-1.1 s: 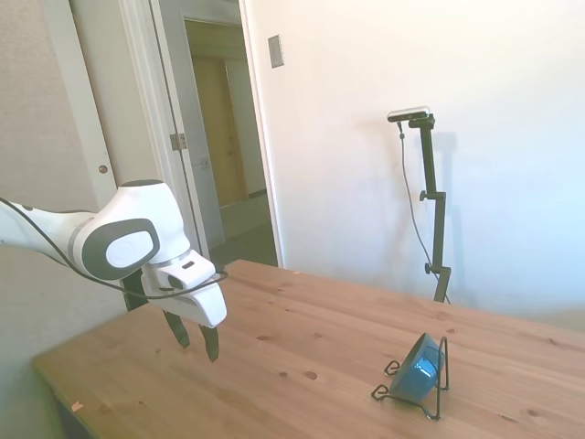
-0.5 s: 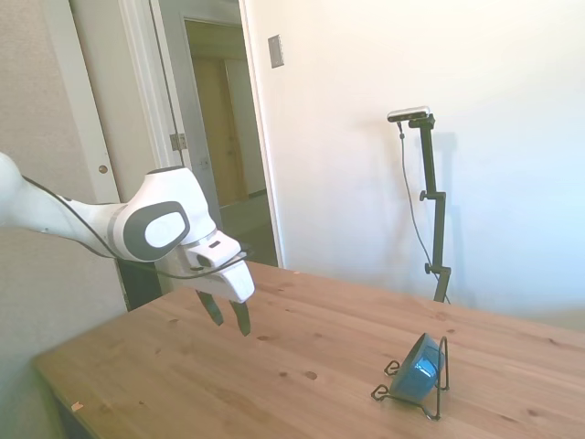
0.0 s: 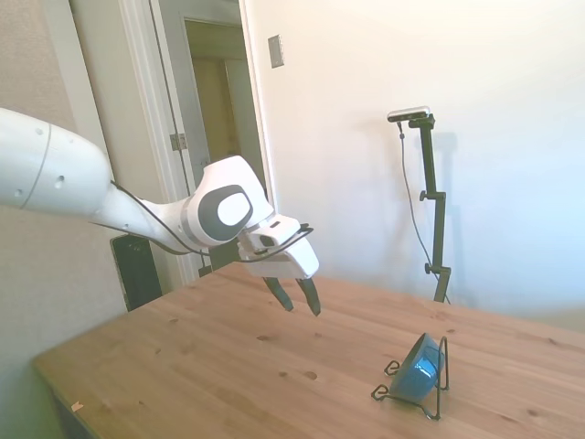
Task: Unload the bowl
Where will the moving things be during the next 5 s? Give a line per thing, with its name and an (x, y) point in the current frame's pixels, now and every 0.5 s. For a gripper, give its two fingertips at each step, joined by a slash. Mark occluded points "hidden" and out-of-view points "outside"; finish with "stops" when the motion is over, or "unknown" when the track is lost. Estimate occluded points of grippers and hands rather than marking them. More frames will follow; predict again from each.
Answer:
blue bowl: (417, 369) (417, 369) (417, 369) (417, 369) (417, 369) (417, 369) (417, 368) (417, 367) (414, 352) (382, 325) (327, 314)
gripper: (310, 311)/(285, 306) (348, 310)/(324, 307) (377, 329)/(355, 329) (410, 331)/(387, 334) (429, 344)/(405, 347) (434, 345)/(410, 349) (432, 347)/(418, 351) (433, 349)/(428, 351) (425, 336)/(425, 336) (385, 299)/(385, 299) (328, 314)/(328, 314)

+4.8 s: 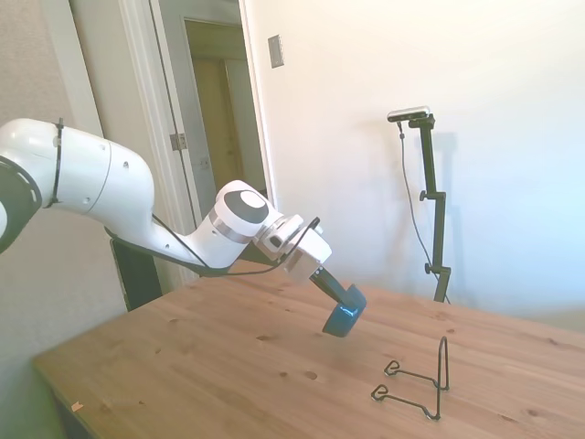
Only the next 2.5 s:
blue bowl: (345, 311) (301, 320) (266, 327) (259, 331) stops
gripper: (347, 303)/(347, 303) (303, 320)/(303, 320) (280, 324)/(280, 324) (272, 332)/(272, 332) (281, 336)/(281, 336) (285, 336)/(278, 334)

